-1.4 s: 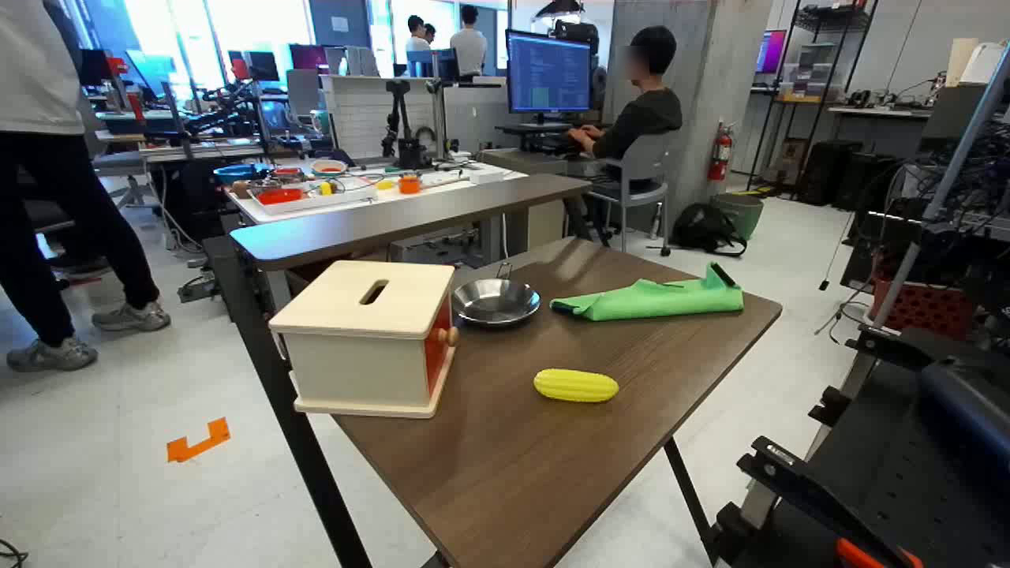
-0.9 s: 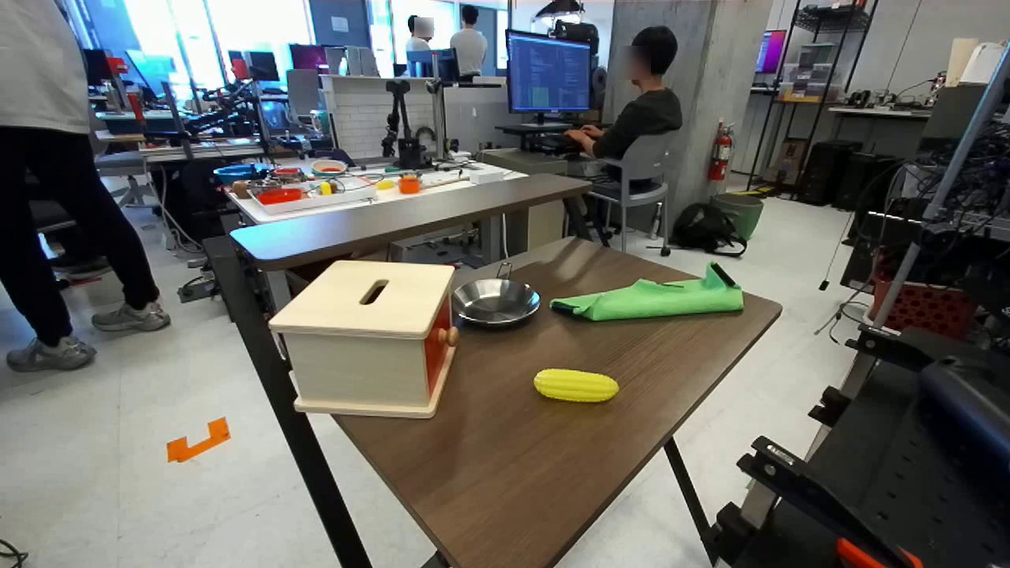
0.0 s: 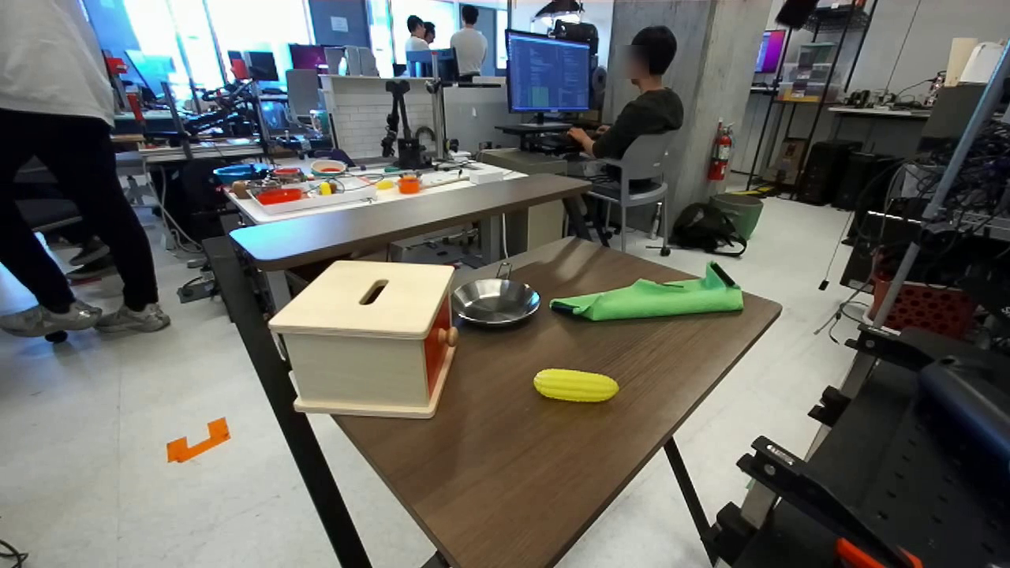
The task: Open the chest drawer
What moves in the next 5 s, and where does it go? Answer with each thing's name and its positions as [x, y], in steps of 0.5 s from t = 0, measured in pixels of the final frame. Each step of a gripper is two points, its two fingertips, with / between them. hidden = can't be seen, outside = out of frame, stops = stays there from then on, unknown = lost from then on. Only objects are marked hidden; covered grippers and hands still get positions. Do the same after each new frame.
wooden drawer with red front: [387, 339] [387, 339] [387, 339] [387, 339] [387, 339] [387, 339] [387, 339] [387, 339] [394, 337] [419, 337] [448, 338]
gripper: [790, 22]/outside [625, 146]/[590, 137] [564, 236]/[541, 251] [545, 281]/[538, 313] [503, 290]/[491, 329] [479, 304]/[455, 344] [466, 324]/[446, 361] [456, 344]/[449, 358] [460, 346]/[454, 358] [491, 348]/[486, 360] [520, 342]/[516, 355]

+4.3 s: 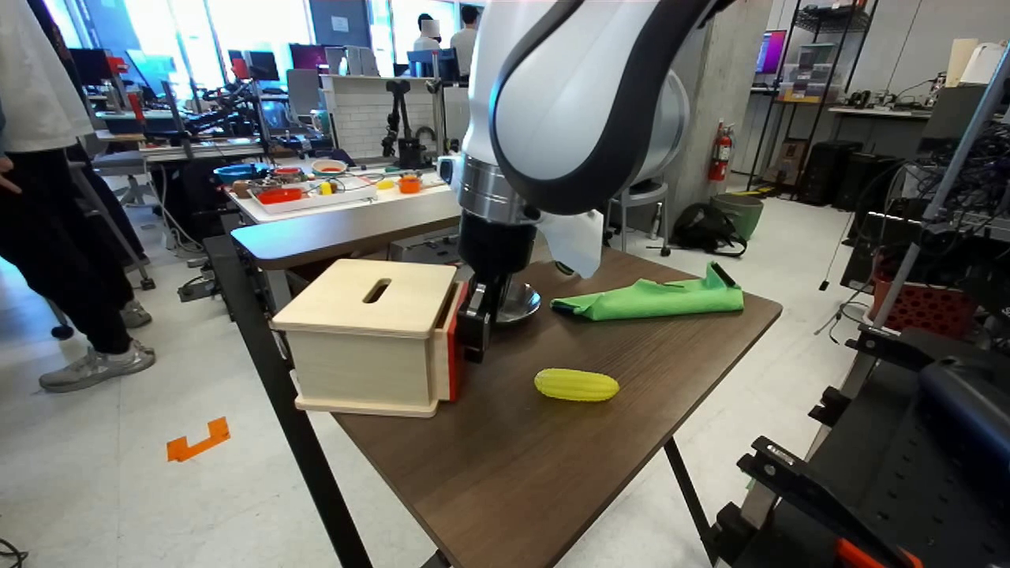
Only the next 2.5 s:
wooden drawer with red front: [407, 336] [444, 338] [452, 340] stops
gripper: [479, 347]/[473, 360] [514, 345]/[510, 357] [535, 332]/[526, 355] [552, 310]/[537, 347] [542, 273]/[523, 307] unknown

